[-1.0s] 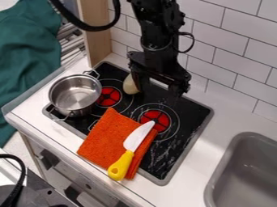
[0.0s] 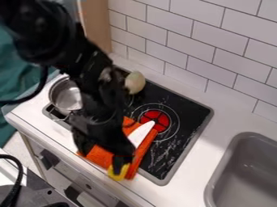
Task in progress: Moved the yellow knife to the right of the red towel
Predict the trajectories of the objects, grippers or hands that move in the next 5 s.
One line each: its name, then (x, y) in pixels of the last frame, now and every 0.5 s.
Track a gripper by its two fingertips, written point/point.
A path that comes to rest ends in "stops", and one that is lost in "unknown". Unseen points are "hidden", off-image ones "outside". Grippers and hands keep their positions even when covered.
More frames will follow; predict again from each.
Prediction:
toy knife with yellow handle: (131, 151) (131, 151) (130, 146) (128, 134) (126, 123) (125, 122) (123, 121) (123, 121) (123, 121) (124, 118) (124, 114)
black robot gripper: (83, 156)/(117, 173) (88, 168)/(123, 182) (93, 174)/(124, 186) (97, 172)/(121, 180) (100, 170)/(117, 175) (112, 165)/(132, 168) (126, 158)/(162, 161) (110, 149)/(148, 151) (109, 143)/(144, 146) (112, 139)/(141, 143) (114, 136)/(138, 140)

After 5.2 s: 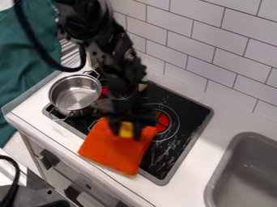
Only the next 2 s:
toy knife with yellow handle: (125, 113) (155, 120) (185, 126) (200, 132) (203, 137)
orange-red towel: (118, 141) (122, 144) (127, 148) (129, 150) (129, 150)
black robot gripper: (116, 134)/(137, 138) (141, 140)/(161, 147) (166, 145)/(185, 156) (173, 143)/(196, 160) (169, 140)/(197, 160)

